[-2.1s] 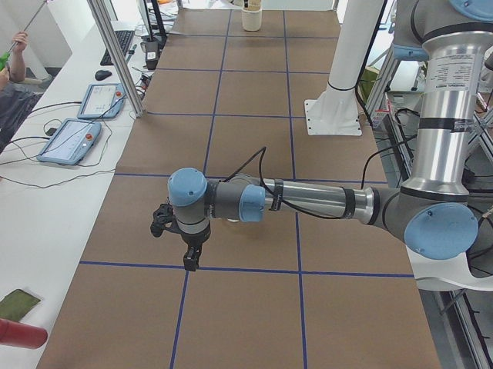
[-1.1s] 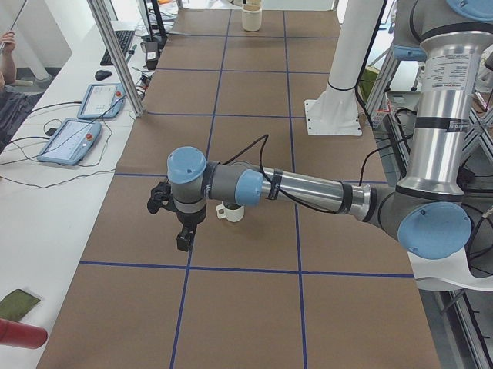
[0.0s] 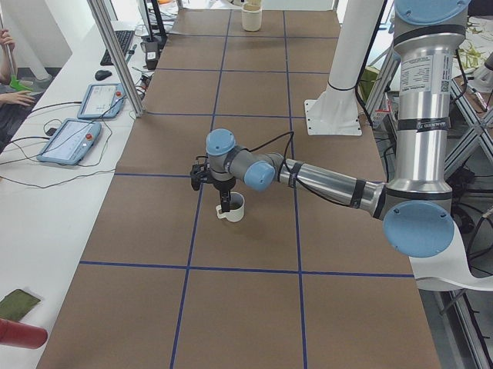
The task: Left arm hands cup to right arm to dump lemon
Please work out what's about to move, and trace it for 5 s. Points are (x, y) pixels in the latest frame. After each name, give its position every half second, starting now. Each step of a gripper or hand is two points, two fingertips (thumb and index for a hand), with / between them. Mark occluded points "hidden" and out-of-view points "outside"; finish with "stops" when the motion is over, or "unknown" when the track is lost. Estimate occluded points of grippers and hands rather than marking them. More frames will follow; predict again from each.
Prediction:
white mug: (233, 208) (233, 208) (233, 208) (230, 196) (224, 172) (218, 148) (207, 130) (197, 112) (187, 94) (197, 88) (206, 83)
reacher stick with green handle: (8, 48) (16, 46) (20, 47) (20, 50) (20, 54) (19, 57) (18, 60) (17, 63) (15, 65) (13, 56) (11, 49)
hand on the right: (4, 33)/(8, 32) (8, 39)/(16, 40) (13, 46)/(21, 46) (16, 51)/(24, 49) (16, 53)/(25, 53) (17, 56)/(25, 56) (18, 58)/(26, 59) (19, 60)/(27, 61) (19, 62)/(28, 63) (19, 56)/(27, 57) (19, 51)/(27, 53)
hand on the left: (28, 92)/(35, 98) outside outside outside outside outside outside outside (9, 72)/(17, 70) outside outside
robot's left gripper: (225, 210)/(225, 189) (228, 217)/(228, 197) (229, 224)/(230, 204) (232, 218)/(232, 209) (234, 195)/(234, 194) (219, 150)/(219, 149) (205, 115)/(205, 114) (192, 108)/(192, 108) (191, 96)/(191, 96) (200, 88)/(200, 88) (211, 83)/(211, 83)
robot's right gripper: (243, 3)/outside (243, 3)/outside (243, 3)/outside (242, 3)/outside (241, 2)/outside (232, 4)/outside (219, 13)/(214, 8) (216, 24)/(209, 20) (219, 41)/(210, 36) (228, 61)/(219, 54) (236, 73)/(226, 65)

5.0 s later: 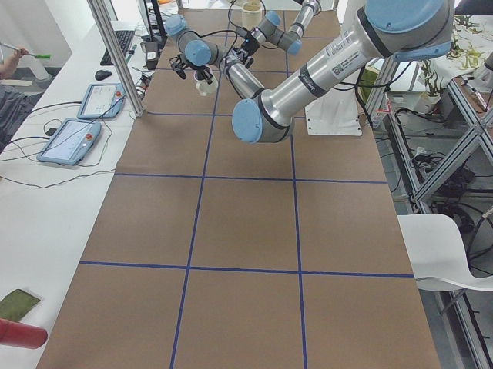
white mug: (206, 83) (214, 81) (222, 78) (225, 77) (226, 77) (228, 76) stops
reacher stick with green handle: (12, 48) (9, 57) (7, 67) (8, 66) (10, 64) (12, 62) (12, 67) stops
hand on the right: (19, 51)/(27, 52) (16, 57)/(25, 58) (14, 63)/(23, 64) (12, 62)/(22, 64) (11, 61)/(20, 62) (9, 59)/(18, 60) (13, 65)/(22, 66) (17, 70)/(25, 71) stops
robot's left gripper: (210, 83)/(210, 83) (221, 80)/(221, 79) (225, 78)/(224, 77) (229, 78)/(228, 78) (230, 78)/(230, 77) (231, 76)/(230, 75) (233, 74)/(232, 74) stops

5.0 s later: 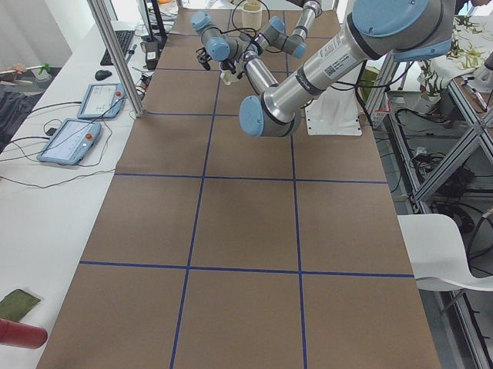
white mug: (231, 74) (232, 74) (232, 74) (232, 74) (232, 72) (229, 58) (227, 44) (228, 27) (229, 10) (233, 5) (238, 3)
reacher stick with green handle: (11, 72) (19, 56) (21, 48) (20, 44) (19, 41) (19, 43) (19, 46) (18, 51) (18, 57) stops
hand on the right: (16, 68)/(25, 69) (18, 55)/(26, 57) (19, 46)/(26, 48) (20, 40)/(27, 41) (21, 35)/(27, 35) (20, 35)/(26, 34) (19, 35)/(26, 34) (17, 33)/(23, 32) (14, 32)/(21, 31) (12, 29)/(18, 29) (9, 27)/(15, 26)
hand on the left: (8, 75)/(15, 74) (3, 81)/(8, 84) (4, 84)/(9, 88) (9, 85)/(14, 90) (14, 86)/(20, 91) (18, 87)/(26, 92) (22, 90)/(30, 94) (24, 97)/(32, 99) (26, 104)/(34, 105) (26, 106)/(33, 107) (25, 108)/(33, 108)
robot's left gripper: (234, 73)/(234, 73) (235, 73)/(235, 73) (236, 74)/(236, 73) (239, 79)/(233, 70) (237, 78)/(229, 65) (218, 69)/(209, 55) (199, 85)/(190, 70) (192, 93)/(182, 78) (188, 96)/(180, 81) (188, 95)/(180, 79) (187, 92)/(179, 76)
robot's right gripper: (238, 78)/(228, 69) (238, 78)/(228, 69) (238, 78)/(228, 69) (236, 78)/(228, 70) (236, 78)/(228, 70) (234, 76)/(226, 68) (219, 58)/(214, 49) (212, 27)/(211, 18) (227, 13)/(226, 6) (241, 10)/(239, 7) (248, 6)/(246, 6)

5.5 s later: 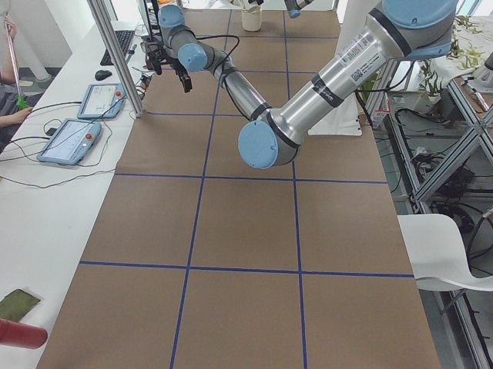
reacher stick with green handle: (13, 58) (12, 52) (11, 46) (9, 40) stops
hand on the left: (25, 109)/(32, 108) (18, 100)/(24, 102) (10, 91)/(16, 96) (3, 82)/(8, 89) (1, 82)/(4, 87) (1, 81)/(4, 85) (2, 80)/(6, 84) (2, 80)/(8, 83) (3, 79)/(10, 83) (5, 78)/(11, 83) (9, 82)/(17, 87)
robot's right gripper: (248, 3)/(249, 8) (251, 0)/(252, 8) outside/(252, 7) outside/(248, 3) outside outside stops

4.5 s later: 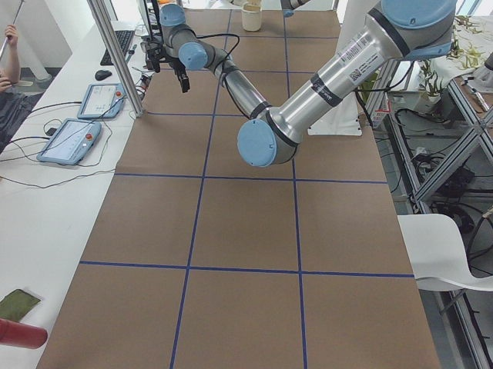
white mug: hidden hidden hidden hidden (216, 2) (208, 5) (201, 17) (204, 34) (211, 43) (221, 47) (228, 50)
reacher stick with green handle: (8, 38) (7, 41) (9, 48) (13, 56) stops
hand on the left: (5, 78)/(12, 83) (9, 82)/(17, 87) (15, 93)/(23, 96) (21, 108)/(28, 108) (24, 112)/(31, 110) stops
robot's left gripper: (185, 92)/(178, 75) (185, 92)/(178, 75) (185, 93)/(179, 76) (184, 94)/(180, 77) (184, 98)/(180, 81) (184, 99)/(180, 82) (186, 100)/(181, 83) (191, 101)/(187, 85) (200, 98)/(196, 82) (210, 92)/(206, 76) (215, 82)/(211, 65)
robot's right gripper: outside outside outside outside outside (211, 9)/(209, 6) (199, 27)/(196, 18) (198, 50)/(194, 39) (208, 57)/(203, 45) (217, 64)/(213, 51) (219, 68)/(214, 54)

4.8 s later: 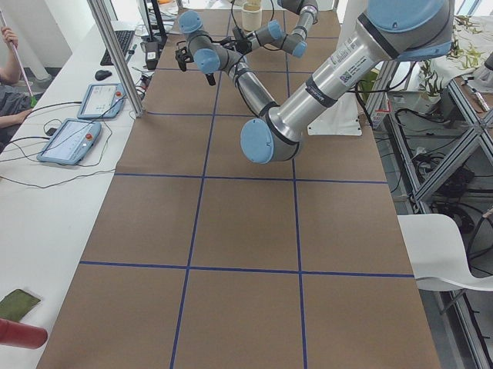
reacher stick with green handle: (16, 55) (13, 57) (9, 59) (11, 61) (13, 63) (15, 65) (15, 65) (17, 72) (22, 82) (28, 94) (33, 102)
hand on the right: (5, 32)/(11, 30) (3, 28)/(8, 26) (1, 24)/(5, 22) (3, 24)/(8, 22) (5, 25)/(10, 22) (7, 25)/(13, 22) (5, 25)/(10, 22) (4, 30)/(9, 23) (16, 43)/(22, 36) (37, 63)/(45, 58) (50, 77)/(59, 73)
hand on the left: (25, 112)/(32, 110) (25, 111)/(33, 108) (25, 109)/(34, 107) (22, 110)/(31, 110) (20, 110)/(29, 113) (17, 111)/(26, 115) (18, 110)/(27, 115) (16, 111)/(26, 116) (15, 112)/(25, 117) stops
robot's left gripper: (213, 85)/(209, 68) (220, 78)/(215, 61) (224, 71)/(220, 54) (221, 75)/(218, 58) (220, 74)/(217, 59) (221, 71)/(219, 62) (221, 69)/(220, 63) (221, 68)/(220, 63) stops

